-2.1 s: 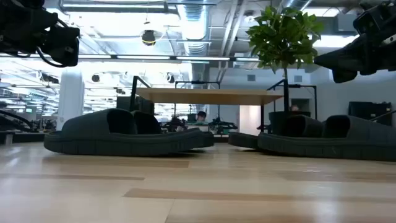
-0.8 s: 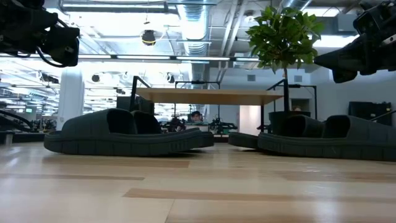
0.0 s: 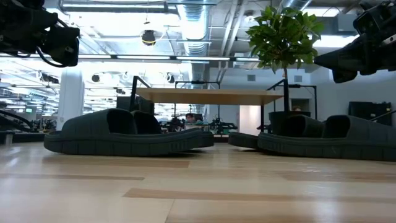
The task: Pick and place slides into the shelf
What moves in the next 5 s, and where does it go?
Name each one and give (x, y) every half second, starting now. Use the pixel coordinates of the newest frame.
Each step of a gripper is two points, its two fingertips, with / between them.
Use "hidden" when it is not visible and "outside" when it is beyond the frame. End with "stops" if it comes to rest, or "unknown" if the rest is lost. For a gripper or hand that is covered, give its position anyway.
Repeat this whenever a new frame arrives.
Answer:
robot's left gripper: (77, 33)/(58, 22) (77, 33)/(58, 22) (77, 33)/(58, 22) (77, 33)/(58, 22) (77, 32)/(59, 20) (78, 26)/(59, 14) (80, 5)/outside outside (105, 42)/(107, 33) (109, 76)/(110, 67) (95, 98)/(91, 87)

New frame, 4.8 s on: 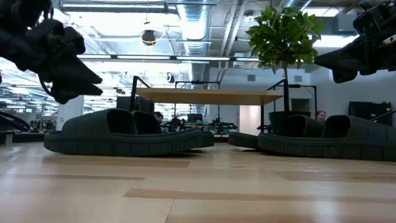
robot's left gripper: (101, 93)/(100, 83) (88, 108)/(89, 95) (90, 106)/(93, 91) (67, 110)/(67, 92) (62, 125)/(64, 111) (58, 100)/(61, 91) (48, 116)/(53, 110) (84, 93)/(84, 86) (94, 85)/(95, 76) (68, 109)/(77, 100) (68, 125)/(77, 120)

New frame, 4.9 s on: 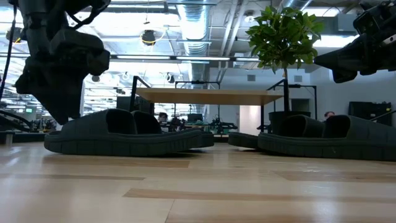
black slide sandal: (123, 136) (123, 136) (124, 136) (126, 136) (130, 136) (135, 136) (136, 137) (136, 137) (139, 137) (144, 137) (145, 136)
robot's left gripper: (66, 124)/(75, 120) (74, 123)/(83, 117) (79, 121)/(89, 114) (84, 119)/(94, 111) (74, 127)/(84, 120) (89, 125)/(99, 116) (88, 133)/(98, 123) (93, 131)/(103, 120) (97, 130)/(106, 120) (101, 128)/(109, 119) (104, 124)/(104, 124)

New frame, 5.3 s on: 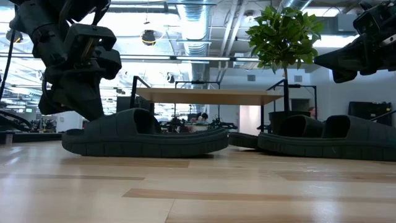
black slide sandal: (144, 136) (142, 126) (136, 121) (128, 135) (126, 136) (126, 136) (126, 136) (126, 136) (126, 136) (126, 136) (122, 134)
robot's left gripper: (99, 124)/(99, 124) (108, 97)/(108, 96) (112, 69)/(112, 69) (115, 60)/(115, 60) (114, 67)/(114, 66) (86, 97)/(91, 91) (65, 124)/(73, 115) (65, 129)/(73, 121) (66, 130)/(75, 122) (63, 141)/(73, 135) (72, 152)/(77, 150)

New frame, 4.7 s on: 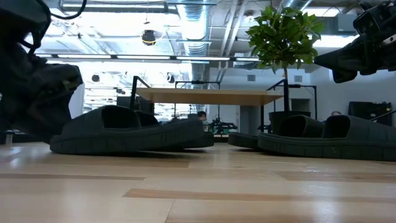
black slide sandal: (126, 132) (120, 136) (116, 127) (132, 76) (143, 33) (152, 3) (158, 7) (155, 27) (158, 40) (153, 53) (155, 56)
robot's left gripper: (65, 151)/(74, 146) (74, 145)/(75, 144) (72, 110)/(73, 110) (103, 35)/(103, 35) (134, 4)/(135, 4) outside outside (156, 5)/(155, 5) (164, 30)/(164, 30) (164, 44)/(164, 44) (166, 45)/(165, 44)

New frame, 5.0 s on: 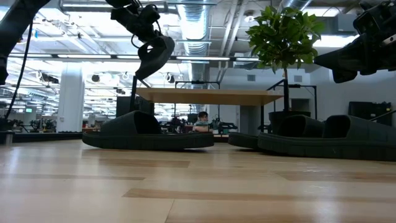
black slide sandal: (155, 56) (158, 56) (159, 59) (160, 69) (158, 74) (157, 78) stops
robot's left gripper: (166, 45)/(165, 44) (169, 43)/(169, 43) (170, 45)/(169, 44) (171, 60)/(171, 60) (170, 70)/(170, 70) (170, 80)/(169, 80) (170, 81)/(168, 80) (169, 82)/(167, 81) (169, 83)/(167, 81) (164, 77)/(162, 76) (157, 25)/(153, 20)

